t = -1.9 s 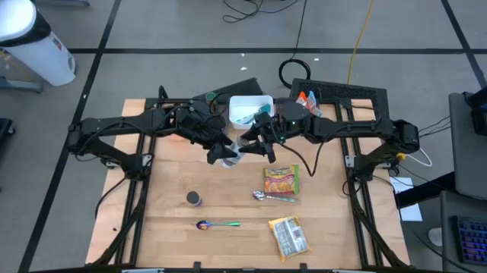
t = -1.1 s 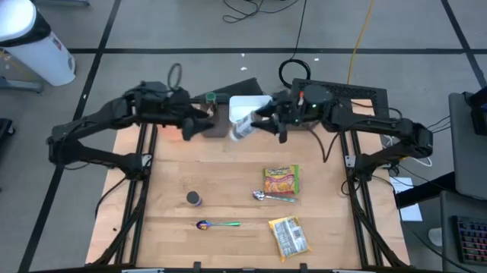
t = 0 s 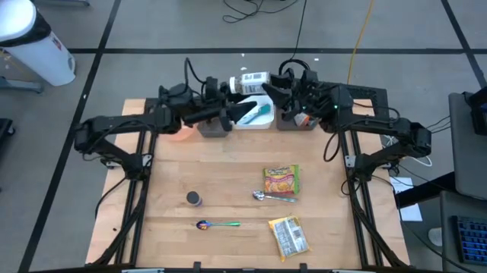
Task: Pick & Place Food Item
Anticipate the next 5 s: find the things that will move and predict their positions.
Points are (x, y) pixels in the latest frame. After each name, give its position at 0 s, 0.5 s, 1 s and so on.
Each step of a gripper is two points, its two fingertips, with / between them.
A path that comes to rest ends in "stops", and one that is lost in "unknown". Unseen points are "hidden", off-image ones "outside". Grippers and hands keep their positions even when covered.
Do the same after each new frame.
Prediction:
white-capped spice jar: (250, 83) (247, 83) (243, 83) (244, 82) (245, 80) (244, 83) (238, 97) (238, 106) (248, 117) stops
robot's left gripper: (255, 92)/(257, 103) (253, 82)/(255, 94) (247, 72)/(251, 83) (249, 75)/(253, 86) (250, 77)/(252, 85) (249, 77)/(251, 85) (241, 93)/(243, 101) (242, 103)/(243, 112) (252, 116)/(253, 125) (256, 119)/(258, 128) (255, 119)/(257, 128)
robot's right gripper: (265, 81)/(264, 74) (264, 82)/(263, 74) (256, 86)/(255, 79) (259, 81)/(258, 74) (260, 81)/(258, 74) (258, 84)/(257, 75) (262, 91)/(259, 80) (262, 110)/(258, 101) (260, 118)/(257, 109) (256, 123)/(254, 114) (253, 122)/(251, 114)

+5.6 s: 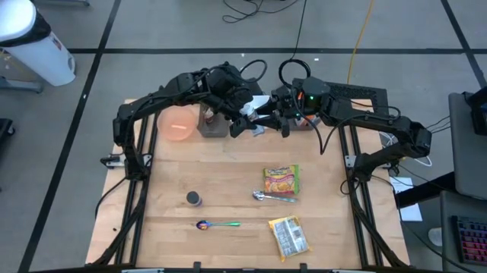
white-capped spice jar: (252, 119) (252, 118) (252, 118) (252, 117) (253, 114) (254, 110) (255, 102) (258, 94) (262, 88) (264, 83) (249, 86)
robot's left gripper: (255, 119)/(257, 128) (253, 120)/(254, 129) (252, 119)/(253, 128) (253, 117)/(254, 126) (256, 115)/(258, 124) (258, 111)/(261, 125) (254, 100)/(257, 112) (261, 88)/(264, 100) (266, 82)/(267, 94) (274, 86)/(275, 96) (271, 87)/(272, 96)
robot's right gripper: (253, 121)/(251, 114) (253, 125)/(251, 115) (255, 130)/(252, 120) (254, 131)/(252, 121) (254, 129)/(252, 122) (253, 124)/(251, 117) (252, 120)/(251, 113) (255, 110)/(252, 102) (259, 101)/(256, 92) stops

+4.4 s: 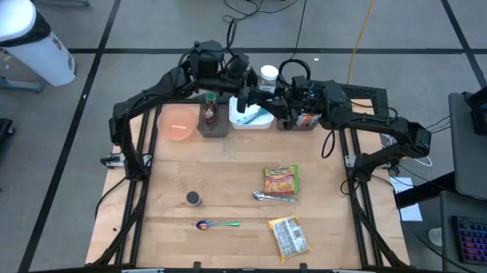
white-capped spice jar: (266, 83) (252, 85) (238, 88) (240, 106) (253, 113) (257, 118) (259, 116) (266, 99) (267, 99) stops
robot's left gripper: (273, 86)/(275, 96) (273, 87)/(274, 96) (245, 90)/(246, 100) (245, 113)/(245, 123) (254, 120)/(255, 128) (257, 123)/(259, 130) (265, 118)/(266, 126) (271, 102)/(273, 110) (273, 99)/(274, 107) (274, 101)/(275, 110) (277, 104)/(278, 112)
robot's right gripper: (259, 100)/(257, 91) (257, 103)/(255, 94) (257, 106)/(253, 93) (254, 111)/(252, 97) (259, 118)/(256, 103) (262, 122)/(258, 107) (261, 120)/(257, 105) (269, 103)/(263, 90) (273, 99)/(268, 87) (271, 102)/(267, 91) (270, 102)/(267, 94)

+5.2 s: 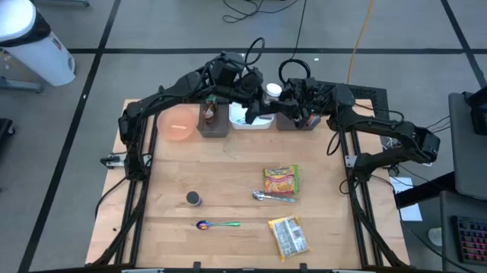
white-capped spice jar: (269, 100) (271, 100) (272, 101) (269, 98) (269, 95) (270, 96) (270, 94) (276, 80) (276, 81) stops
robot's left gripper: (277, 104)/(278, 113) (275, 102)/(277, 114) (267, 93)/(271, 99) (268, 86)/(274, 89) (265, 87)/(272, 89) (265, 94)/(272, 97) (263, 98)/(270, 101) (257, 110)/(264, 114) (257, 106)/(264, 111) (258, 89)/(264, 92) (266, 82)/(272, 86)
robot's right gripper: (270, 103)/(267, 95) (271, 102)/(268, 94) (272, 102)/(270, 94) (267, 98)/(268, 89) (262, 95)/(265, 85) (263, 95)/(266, 85) (264, 93)/(268, 83) (268, 84)/(273, 74) (267, 88)/(271, 78) stops

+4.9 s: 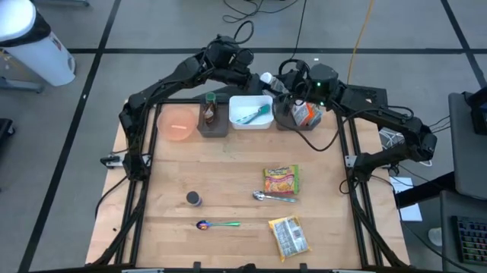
white-capped spice jar: (275, 85) (277, 83) (277, 85) (272, 89) (268, 93) (264, 101) (265, 97) (265, 95) stops
robot's right gripper: (266, 90)/(270, 80) (265, 90)/(269, 80) (264, 93)/(269, 83) (261, 99)/(264, 89) (260, 101)/(263, 91) (258, 103)/(261, 93) (260, 102)/(263, 92) (261, 98)/(265, 88) stops

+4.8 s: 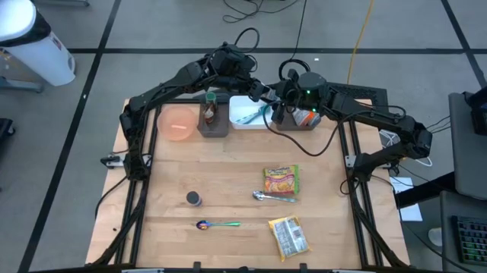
white-capped spice jar: (266, 93) (267, 91) (267, 91) (266, 92) (266, 93) (254, 94) (240, 96) (226, 98) (218, 103) (211, 110) (208, 116)
robot's left gripper: (261, 88)/(267, 92) (260, 89)/(268, 94) (262, 88)/(270, 93) (262, 87)/(270, 92) (261, 88)/(268, 91) (261, 89)/(267, 94) (255, 89)/(262, 94) (233, 90)/(240, 95) (209, 97)/(217, 103) (208, 105)/(215, 112) (201, 112)/(209, 117)
robot's right gripper: (261, 96)/(266, 87) (261, 95)/(265, 85) (261, 95)/(265, 85) (261, 97)/(265, 87) (260, 100)/(264, 90) (258, 104)/(263, 90) (258, 104)/(263, 89) (262, 100)/(267, 85) (272, 91)/(279, 78) (273, 104)/(280, 92) (275, 104)/(281, 92)

